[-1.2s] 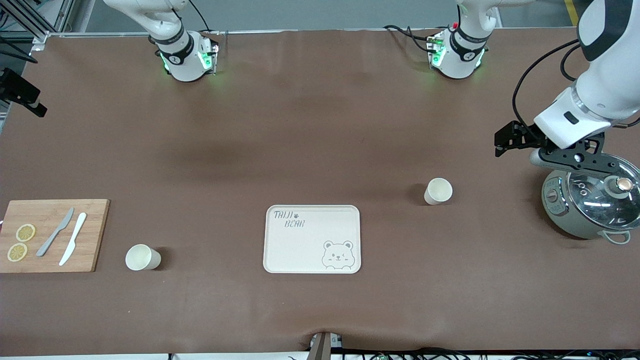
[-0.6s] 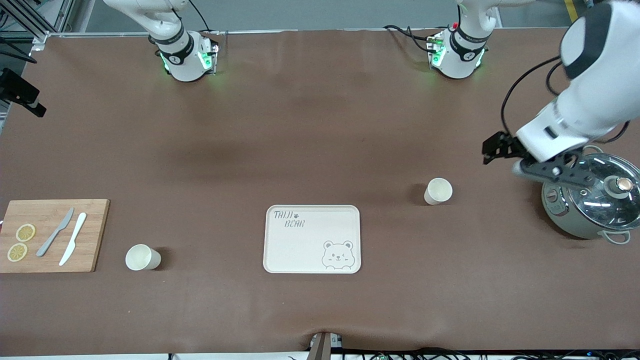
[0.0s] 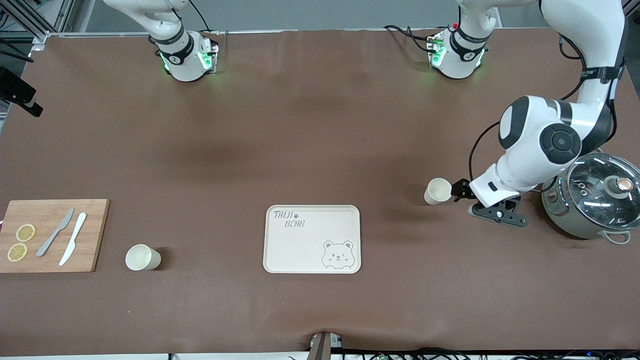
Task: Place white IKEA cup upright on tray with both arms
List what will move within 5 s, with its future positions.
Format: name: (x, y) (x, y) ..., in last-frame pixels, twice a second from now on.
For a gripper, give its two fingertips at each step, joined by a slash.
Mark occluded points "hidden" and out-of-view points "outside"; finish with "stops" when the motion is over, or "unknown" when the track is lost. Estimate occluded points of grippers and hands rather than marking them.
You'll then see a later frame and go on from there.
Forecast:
white cup: (438, 191) (438, 191) (438, 191) (438, 191) (437, 192) (433, 196) (429, 200) (401, 208) (367, 219) (355, 227) (348, 226)
white cup: (143, 258) (143, 258) (143, 258) (143, 258) (143, 258) (143, 258) (143, 258) (143, 258) (142, 259) (138, 262) (165, 265)
robot's left gripper: (456, 199)/(488, 207) (455, 200)/(484, 207) (448, 196)/(476, 203) (445, 195)/(472, 201) (443, 193)/(470, 199) (436, 192)/(455, 196) (443, 197)/(444, 197) (409, 211)/(410, 211) (377, 225)/(378, 225) (364, 231)/(365, 231) (357, 231)/(358, 231)
robot's right gripper: outside/(40, 114) outside/(39, 115) (2, 125)/(45, 127) (43, 166)/(81, 167) (84, 203)/(117, 204) (119, 229)/(148, 229) (138, 252)/(166, 252) (142, 258)/(170, 258) (143, 260)/(152, 260) (143, 264)/(144, 264) (162, 268)/(163, 268)

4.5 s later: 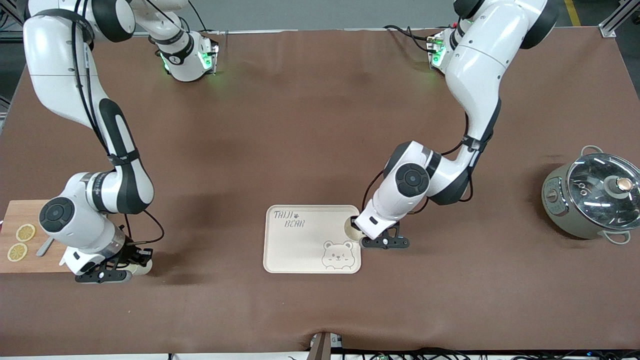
white cup: (138, 262) (165, 265) hidden hidden hidden hidden hidden (283, 236) stops
robot's left gripper: (364, 231)/(365, 231) (357, 230)/(358, 230) (352, 228)/(353, 228) (345, 230)/(363, 229) (345, 233)/(373, 231) (387, 244)/(418, 244) (420, 246)/(452, 252) (455, 249)/(486, 257) (490, 230)/(525, 237) (519, 181)/(559, 188) (519, 179)/(559, 189)
robot's right gripper: (143, 264)/(144, 264) (163, 268)/(164, 268) (210, 261)/(211, 261) (253, 251)/(254, 251) (281, 239)/(282, 239) (294, 233)/(296, 233) (289, 237)/(300, 235) (269, 241)/(299, 237) (231, 252)/(261, 253) (187, 255)/(218, 258) (102, 259)/(135, 260)

